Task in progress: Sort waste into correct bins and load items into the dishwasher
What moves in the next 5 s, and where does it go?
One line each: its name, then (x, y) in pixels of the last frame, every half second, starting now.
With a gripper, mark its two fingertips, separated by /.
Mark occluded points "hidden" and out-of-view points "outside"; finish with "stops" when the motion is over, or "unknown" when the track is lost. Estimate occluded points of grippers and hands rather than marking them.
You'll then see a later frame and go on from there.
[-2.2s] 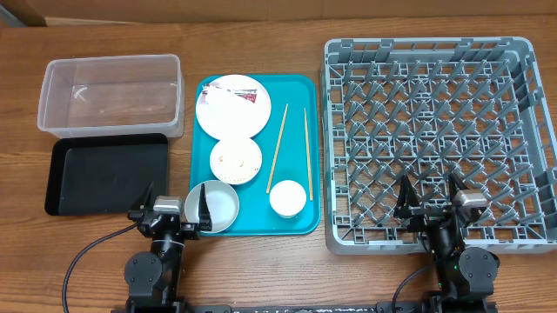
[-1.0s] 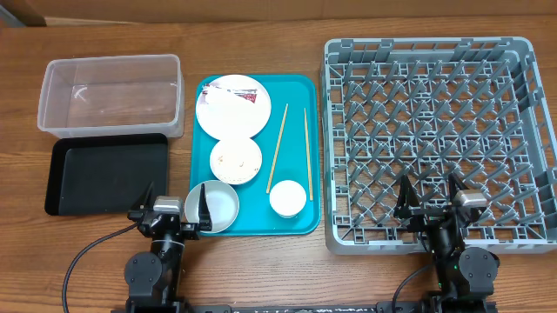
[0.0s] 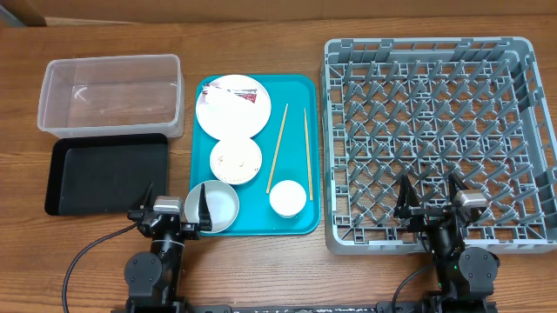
crumpled white napkin: (223, 104) (223, 104) (223, 104) (223, 104) (223, 104) (223, 104) (223, 104) (223, 104) (223, 104) (223, 104) (192, 90)
red wrapper: (233, 93) (233, 93) (233, 93) (233, 93) (233, 93) (233, 93) (233, 93) (233, 93) (233, 93) (233, 93) (191, 88)
robot's left gripper: (155, 182)/(202, 185) (154, 182)/(202, 185) (154, 183)/(202, 185) (149, 177)/(198, 179) (143, 172)/(195, 175) (142, 136)/(197, 144) (179, 55)/(227, 73) (223, 62)/(254, 90) (226, 75)/(245, 107) (232, 97)/(244, 117) (240, 106)/(240, 106)
robot's right gripper: (404, 176)/(449, 173) (404, 176)/(449, 173) (404, 176)/(449, 173) (404, 176)/(449, 173) (409, 173)/(458, 168) (417, 170)/(470, 163) (415, 140)/(469, 133) (392, 123)/(438, 116) (383, 130)/(425, 123) stops

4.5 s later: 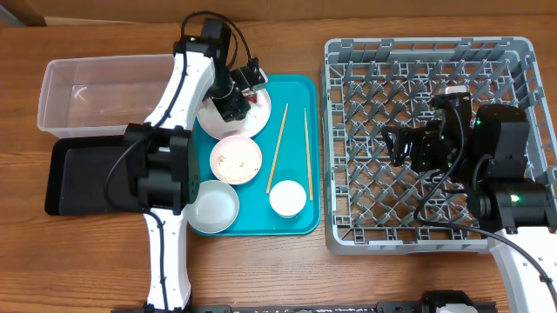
crumpled white napkin: (223, 104) (192, 90) (162, 76) (145, 72) (147, 83) (150, 95) (151, 99) (151, 99) (151, 99) (151, 99) hidden
red wrapper: (233, 93) (191, 88) (148, 82) (121, 83) (117, 93) (113, 102) stops
pink bowl: (236, 160) (236, 160) (236, 160) (236, 160) (236, 160) (236, 160) (235, 160) (234, 160) (234, 160) (234, 159) (208, 146)
rice: (235, 165) (235, 165) (235, 165) (235, 165) (235, 165) (235, 165) (234, 165) (234, 166) (233, 166) (233, 163) (205, 149)
robot's left gripper: (232, 97)/(244, 117) (240, 106)/(240, 106) (204, 44)/(205, 44) (121, 71)/(129, 69) (112, 81)/(153, 69) (130, 51)/(175, 45) (230, 117)/(263, 121) (253, 151)/(269, 154) (255, 162)/(262, 163) (257, 168)/(257, 168) (249, 137)/(249, 137)
robot's right gripper: (383, 130)/(425, 123) (383, 130)/(425, 123) (383, 130)/(425, 123) (383, 130)/(425, 123) (383, 130)/(425, 123) (381, 132)/(422, 124) (380, 134)/(421, 126) (377, 144)/(416, 139) stops

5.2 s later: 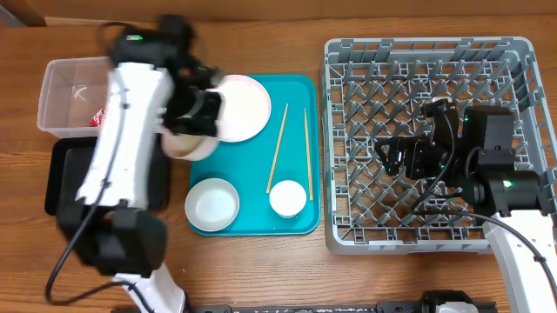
pink bowl: (191, 136) (138, 151) (124, 146) (111, 138) (111, 137) (143, 132) (212, 129) (227, 145) (227, 154) stops
rice: (185, 141) (131, 162) (124, 173) (120, 183) stops
robot's left gripper: (210, 132)/(210, 132) (145, 142)/(145, 142) (128, 145)/(128, 145) (103, 132)/(103, 132) (99, 129)/(99, 129) (123, 122)/(123, 122) (247, 119)/(247, 119) (248, 157)/(248, 157) (241, 160)/(254, 166) (266, 165)/(285, 175) (267, 187)/(280, 195)

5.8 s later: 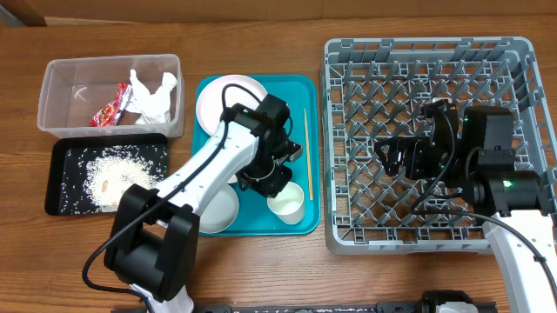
white cup: (286, 203) (292, 130) (294, 114) (295, 113) (293, 112) (292, 112) (315, 122) (344, 135) (373, 148) (367, 193) (362, 212)
robot's left gripper: (274, 194)/(274, 194) (274, 122)/(274, 122) (279, 112)/(279, 112) (280, 113)/(280, 113) (280, 112)/(280, 112) (280, 112)/(280, 112) (279, 110)/(280, 111) (245, 88)/(257, 91) (221, 65)/(240, 68) (206, 56)/(230, 59) (205, 57)/(230, 61)
robot's right gripper: (375, 146)/(413, 142) (349, 121)/(373, 111) (305, 131)/(313, 110) (302, 129)/(306, 106) (296, 129)/(299, 110) (295, 127)/(299, 109) (307, 120)/(310, 105) (341, 118)/(354, 120) (372, 159)/(394, 165) (362, 200)/(387, 207) (355, 211)/(383, 219)

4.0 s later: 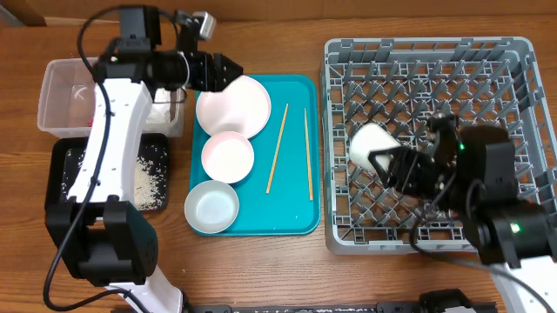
pink bowl: (227, 156) (227, 156) (227, 156) (227, 156) (227, 156) (227, 156) (227, 156) (244, 145) (261, 133) (309, 99) (369, 57)
white cup: (373, 148) (367, 193) (362, 212) (358, 217) stops
robot's left gripper: (221, 65)/(240, 68) (206, 56)/(230, 59) (205, 57)/(230, 61) (205, 58)/(230, 61) (204, 59)/(230, 63) (182, 48)/(214, 52) (149, 48)/(190, 50) (145, 47)/(192, 49) stops
robot's right gripper: (372, 159)/(394, 165) (362, 200)/(387, 207) (355, 211)/(383, 219) (346, 212)/(378, 220) (336, 185)/(374, 194) (267, 129)/(297, 133) (245, 145)/(266, 147) (251, 158)/(254, 158) (265, 154)/(265, 154) (350, 108)/(350, 108) (402, 69)/(402, 69)

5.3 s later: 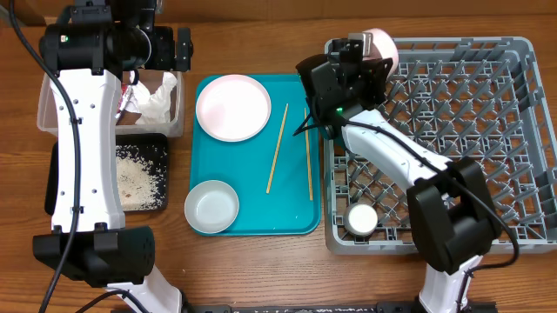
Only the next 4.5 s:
pink bowl: (374, 54) (364, 67) (355, 79) (350, 93) stops
grey bowl: (211, 206) (211, 206) (211, 206) (211, 206) (211, 206) (211, 206) (225, 196) (238, 186) (288, 158) (346, 128)
robot's right gripper: (390, 66)/(390, 66) (386, 73)/(386, 73) (323, 92)/(349, 85) (276, 109)/(319, 94) (222, 185)/(248, 174) (236, 195)/(246, 192) (249, 190)/(249, 190) (261, 183)/(261, 183) (291, 167)/(291, 167) (383, 139)/(383, 139)

